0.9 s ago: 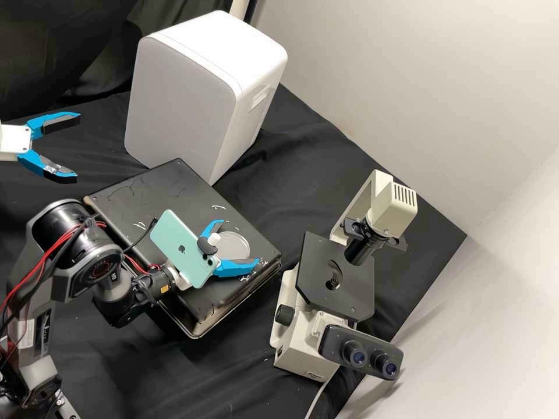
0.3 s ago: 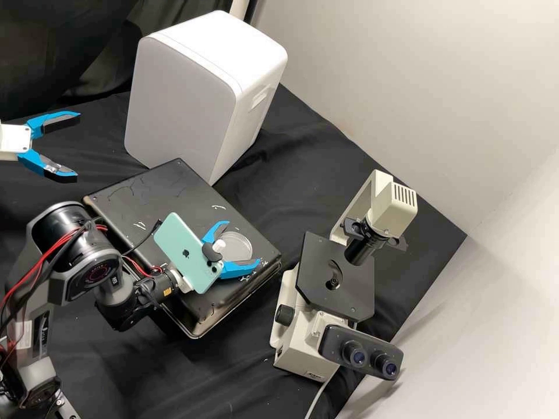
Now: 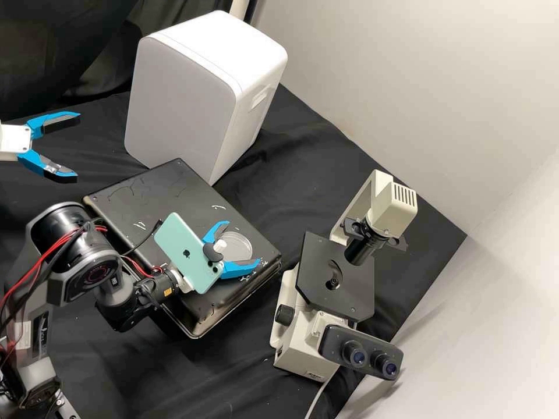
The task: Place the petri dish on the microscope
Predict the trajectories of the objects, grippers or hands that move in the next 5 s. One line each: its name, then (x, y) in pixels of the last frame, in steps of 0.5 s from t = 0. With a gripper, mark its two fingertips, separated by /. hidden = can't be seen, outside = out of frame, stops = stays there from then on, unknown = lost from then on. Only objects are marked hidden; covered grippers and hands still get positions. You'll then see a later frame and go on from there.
right gripper: (229, 223)/(261, 260) (232, 222)/(263, 260) (234, 221)/(264, 261) (236, 221)/(266, 262) (233, 220)/(264, 261) (227, 217)/(261, 260) (221, 215)/(258, 260) (216, 211)/(258, 260) (214, 210)/(259, 262) (215, 214)/(260, 265) (217, 217)/(261, 268)

